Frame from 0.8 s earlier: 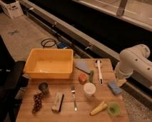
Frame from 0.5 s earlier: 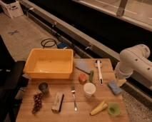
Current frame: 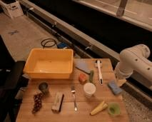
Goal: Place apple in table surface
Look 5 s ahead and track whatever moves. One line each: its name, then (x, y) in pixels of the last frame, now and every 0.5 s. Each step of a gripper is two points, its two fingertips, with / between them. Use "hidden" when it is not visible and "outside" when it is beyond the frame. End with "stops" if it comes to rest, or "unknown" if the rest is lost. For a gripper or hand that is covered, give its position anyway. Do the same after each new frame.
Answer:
robot's right gripper: (117, 87)/(114, 73) (117, 87)/(114, 73) (117, 87)/(114, 73) (117, 86)/(114, 71) (103, 81)/(99, 67) (99, 80)/(95, 66) (93, 80)/(90, 66) (85, 78)/(81, 65) (85, 78)/(81, 65) (84, 81)/(81, 69) (82, 83)/(79, 72)

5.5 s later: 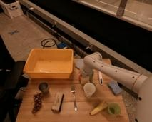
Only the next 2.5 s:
robot's right gripper: (82, 84)/(79, 73) (84, 82)/(81, 72) (82, 79)/(82, 77) (84, 76)/(84, 75) (85, 75)/(85, 74) (82, 80)/(81, 76)

